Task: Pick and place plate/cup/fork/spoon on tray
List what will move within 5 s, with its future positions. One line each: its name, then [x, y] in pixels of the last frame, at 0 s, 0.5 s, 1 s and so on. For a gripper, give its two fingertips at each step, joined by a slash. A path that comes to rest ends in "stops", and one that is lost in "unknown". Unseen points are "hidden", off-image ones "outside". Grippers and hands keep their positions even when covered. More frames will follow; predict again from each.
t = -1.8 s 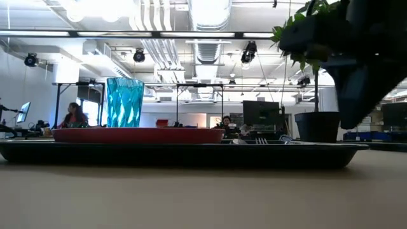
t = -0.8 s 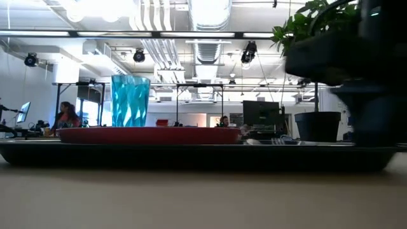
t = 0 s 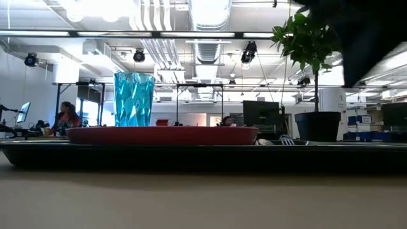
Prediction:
robot's left gripper: outside [91, 16]/[91, 16] [102, 59]/[102, 59] [126, 86]/[126, 86] [143, 112]/[143, 112] [147, 127]/[147, 127] [138, 144]/[138, 144] [133, 145]/[133, 145] [133, 145]/[133, 145] [144, 140]/[144, 140] [140, 152]/[140, 152]
robot's right gripper: [354, 73]/[354, 73] outside outside outside outside outside outside outside outside stops

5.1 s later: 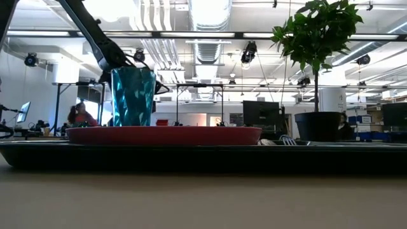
red plate: [164, 136] [166, 136] [171, 136] stops
blue translucent cup: [133, 102] [131, 101] [128, 99] [126, 99] [119, 96] [121, 97] stops
robot's left gripper: [139, 153]/[139, 153] [136, 156]/[136, 156] [134, 157]/[134, 157] [136, 152]/[136, 152] [130, 99]/[130, 99] [96, 78]/[96, 78] [76, 44]/[76, 44] [74, 40]/[74, 40] [76, 43]/[76, 43] [103, 52]/[103, 52] [115, 63]/[115, 63]

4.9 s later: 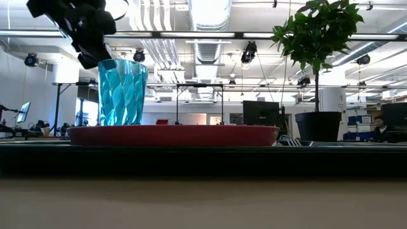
red plate: [174, 136] [174, 136] [174, 136] [174, 136] [174, 136] [192, 137] [203, 137] stops
blue translucent cup: [122, 98] [122, 98] [122, 98] [122, 98] [121, 98] [127, 96] [132, 97] [136, 100] [138, 101] stops
robot's left gripper: [113, 65]/[113, 65] [126, 54]/[126, 54] [121, 58]/[120, 54] [112, 56]/[108, 48] [119, 78]/[115, 73] [133, 77]/[133, 77] [138, 82]/[138, 82] [143, 78]/[143, 77] [147, 71]/[147, 69] [149, 32]/[149, 29] [129, 7]/[128, 4]
robot's right gripper: outside outside outside outside outside outside outside outside outside outside [301, 43]/[301, 43]

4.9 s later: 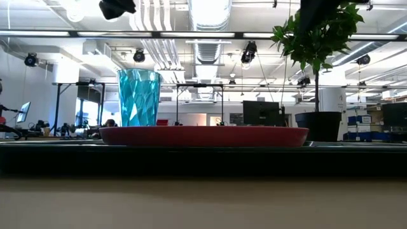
red plate: [203, 137] [201, 136] [199, 136] [173, 136] stops
robot's left gripper: [132, 11]/[131, 8] [119, 10]/[118, 6] [117, 6]/[116, 2] [116, 4]/[115, 0] [113, 1]/outside outside outside outside [58, 8]/[54, 3] [80, 22]/[77, 18] [93, 40]/[90, 36]
robot's right gripper: [298, 32]/[298, 32] [284, 67]/[285, 67] [271, 118]/[271, 118] [248, 120]/[248, 120] [252, 97]/[252, 97] [261, 22]/[261, 22] outside outside outside outside outside

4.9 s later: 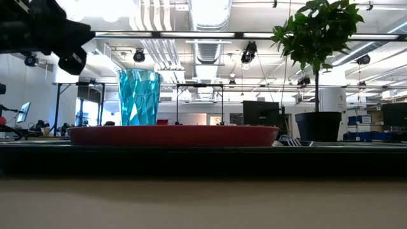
robot's left gripper: [93, 35]/[90, 30] [84, 35]/[80, 30] [91, 49]/[88, 45] [89, 51]/[86, 46] [89, 48]/[85, 43] [88, 48]/[84, 43] [88, 47]/[84, 43] [88, 47]/[84, 42] [86, 45]/[82, 41] stops
robot's right gripper: outside outside outside [340, 29]/[340, 29] [398, 75]/[398, 75] [400, 122]/[400, 122] [386, 132]/[386, 132] [366, 122]/[366, 122] [370, 125]/[370, 125] [361, 130]/[361, 130] [356, 115]/[356, 115]

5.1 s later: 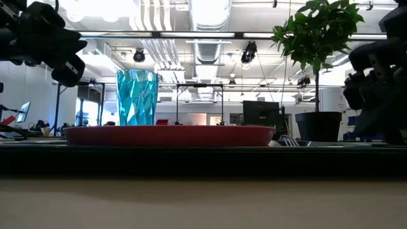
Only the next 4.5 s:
robot's right gripper: [360, 119]/[360, 119] [366, 122]/[366, 122] [311, 22]/[311, 22] outside outside outside outside [327, 57]/[327, 57] [325, 58]/[325, 58] [326, 77]/[326, 77]

